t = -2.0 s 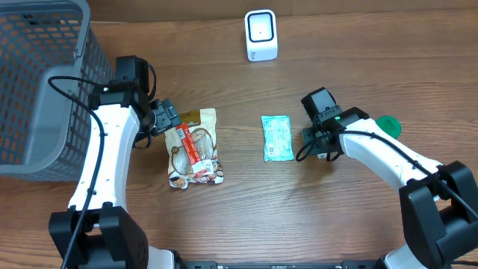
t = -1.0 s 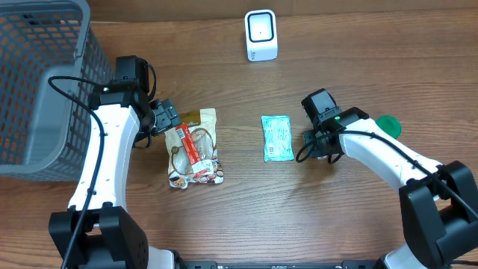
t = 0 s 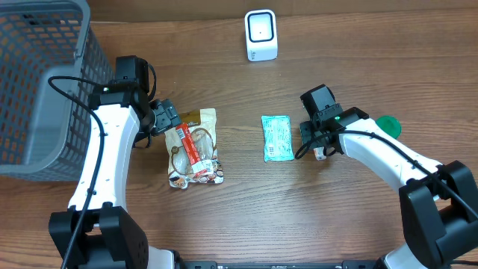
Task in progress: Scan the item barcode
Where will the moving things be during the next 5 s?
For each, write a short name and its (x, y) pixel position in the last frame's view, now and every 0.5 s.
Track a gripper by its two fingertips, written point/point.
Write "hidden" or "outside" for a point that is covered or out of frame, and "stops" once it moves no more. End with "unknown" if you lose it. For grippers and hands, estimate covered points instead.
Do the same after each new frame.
robot's right gripper: (311, 135)/(320, 133) (313, 134)/(323, 132) (310, 134)/(327, 131) (311, 140)/(333, 136) (312, 143)/(327, 141) stops

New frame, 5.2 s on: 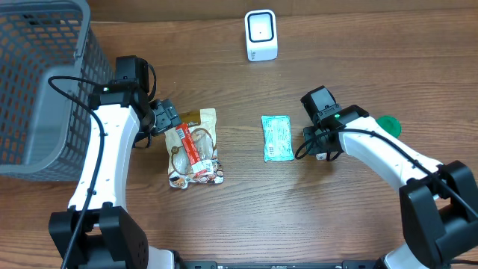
small orange carton: (321, 146) (321, 146) (321, 146) (321, 146) (321, 146) (321, 146) (322, 146) (322, 124) (321, 65) (292, 20) (260, 8)
robot's right gripper: (314, 144)/(328, 142) (316, 146)/(329, 144) (316, 145)/(329, 143) (315, 141)/(328, 138) (315, 141)/(328, 139) (316, 143)/(327, 141) (319, 145)/(327, 143) (323, 132)/(324, 131) (335, 61)/(338, 61) (291, 24)/(293, 24) (266, 12)/(268, 11)

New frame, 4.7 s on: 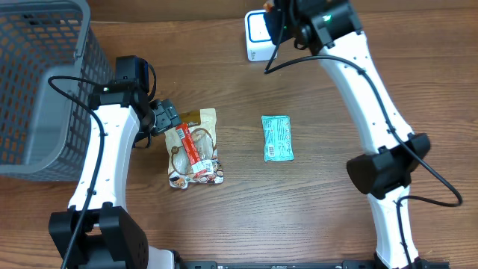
small orange carton: (273, 10) (251, 6) hidden hidden hidden hidden (338, 51) (338, 66) (339, 92) (340, 118) (343, 123)
robot's right gripper: (277, 16)/(279, 15) (263, 16)/(265, 15) (264, 14)/(264, 12) (262, 13)/(263, 12) (261, 23)/(262, 22) (268, 31)/(269, 30) (320, 34)/(322, 33) (358, 56)/(360, 56) (344, 105)/(346, 105) (335, 111)/(347, 114) (323, 108)/(351, 114)

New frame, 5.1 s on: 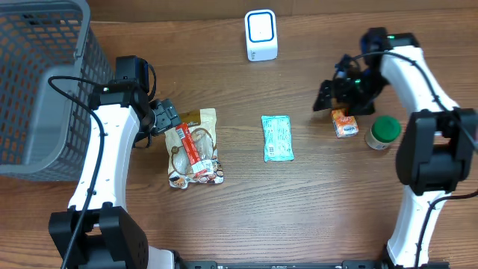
robot's left gripper: (137, 141)/(171, 123) (137, 141)/(171, 123) (137, 141)/(171, 123) (137, 141)/(171, 123) (137, 141)/(171, 123) (137, 141)/(171, 123) (137, 141)/(171, 123) (172, 129)/(187, 118) (234, 122)/(234, 122) (246, 135)/(246, 135) (244, 132)/(244, 132)
robot's right gripper: (316, 109)/(344, 113) (269, 129)/(300, 127) (271, 149)/(302, 147) (246, 161)/(275, 158) (243, 168)/(274, 161) (271, 133)/(304, 130) (277, 130)/(310, 128) (277, 131)/(310, 129) (280, 127)/(312, 126) (286, 123)/(313, 125) (285, 123)/(312, 125)

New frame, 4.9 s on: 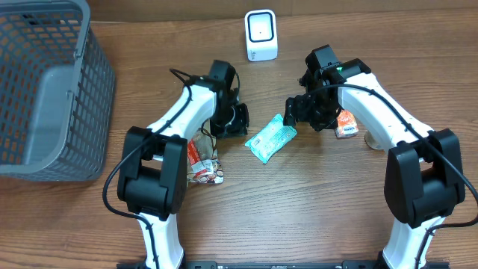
robot's left gripper: (244, 133)/(244, 133) (256, 138)/(256, 138) (255, 137)/(255, 137) (253, 140)/(253, 140) (256, 142)/(256, 142) (254, 139)/(254, 139) (254, 141)/(254, 141) (253, 144)/(253, 144) (246, 134)/(246, 134) (276, 144)/(276, 144) (279, 152)/(279, 152)
robot's right gripper: (285, 123)/(312, 125) (285, 122)/(312, 124) (285, 122)/(312, 124) (285, 123)/(312, 124) (285, 123)/(312, 124) (285, 123)/(312, 124) (285, 122)/(312, 124) (281, 127)/(306, 129) (279, 127)/(304, 130) (304, 118)/(327, 127) (305, 121)/(329, 129)

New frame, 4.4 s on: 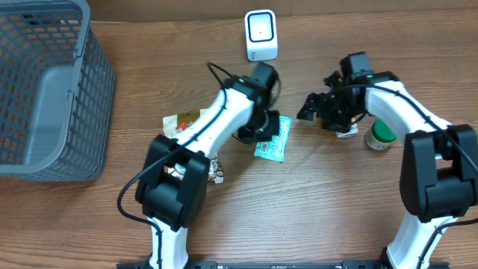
robot's left gripper: (270, 140)/(270, 140) (281, 149)/(282, 149) (260, 152)/(260, 152) (262, 133)/(262, 133) (256, 129)/(256, 129) (254, 136)/(254, 136) (253, 142)/(253, 142) (247, 130)/(247, 130) (250, 136)/(250, 136) (256, 144)/(256, 144) (250, 124)/(250, 124)
robot's right gripper: (299, 117)/(322, 125) (306, 121)/(329, 129) (305, 122)/(330, 130) (301, 125)/(325, 132) (293, 128)/(318, 134) stops

